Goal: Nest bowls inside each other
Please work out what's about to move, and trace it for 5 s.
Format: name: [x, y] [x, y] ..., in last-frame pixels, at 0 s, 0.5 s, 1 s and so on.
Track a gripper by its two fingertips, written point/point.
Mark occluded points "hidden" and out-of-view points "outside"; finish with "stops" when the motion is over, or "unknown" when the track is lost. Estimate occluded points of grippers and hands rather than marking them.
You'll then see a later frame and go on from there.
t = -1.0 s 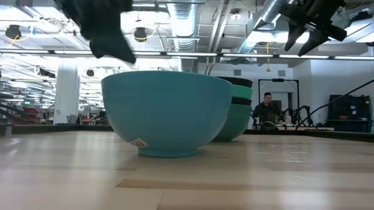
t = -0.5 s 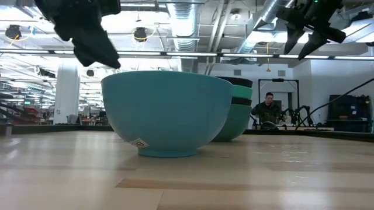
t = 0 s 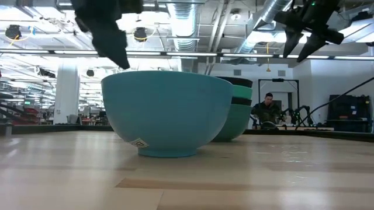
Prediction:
light blue bowl: [167, 112] [167, 112] [167, 112] [133, 108] [134, 75] [183, 44] [210, 55] [226, 58] [223, 72] [225, 78] [230, 79]
black bowl: [217, 96] [217, 96] [217, 96] [217, 96] [217, 96] [217, 96] [217, 96] [217, 96] [220, 95] [225, 93] [230, 90]
green bowl: [217, 103] [217, 103] [217, 103] [217, 103] [217, 103] [217, 103] [217, 103] [217, 103] [220, 103] [224, 103] [230, 103]
black bowl: [217, 114] [217, 114] [217, 114] [217, 114] [217, 114] [217, 114] [217, 114] [217, 114] [219, 113] [224, 113] [230, 113]
green bowl: [217, 122] [217, 122] [217, 122] [217, 122] [217, 122] [217, 122] [217, 122] [217, 122] [219, 122] [224, 122] [230, 122]
robot's left gripper: [126, 70]/[123, 60] [141, 88]/[140, 78] [137, 102]/[138, 95] [135, 106]/[135, 105] [146, 86]/[146, 86] [179, 46]/[179, 46] [206, 55]/[206, 55] [219, 57]/[219, 57] [221, 71]/[221, 71] [217, 76]/[217, 76] [222, 87]/[222, 86]
robot's right gripper: [284, 58]/[298, 62] [288, 51]/[300, 57] [289, 48]/[302, 54] [289, 48]/[302, 54] [289, 48]/[302, 54] [289, 49]/[302, 55] [290, 50]/[303, 55] [292, 51]/[305, 56] stops

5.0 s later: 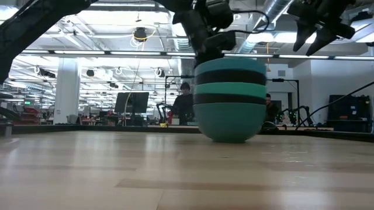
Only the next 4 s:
robot's left gripper: [222, 87]/[222, 86] [236, 49]/[237, 47] outside outside outside [102, 26]/[102, 23] [94, 29]/[93, 27] [99, 69]/[99, 68] [97, 77]/[97, 76]
robot's right gripper: [294, 52]/[307, 56] [292, 50]/[304, 54] outside outside outside outside/[319, 11] [301, 24]/[294, 35] [292, 64]/[285, 70] [291, 72]/[284, 76]

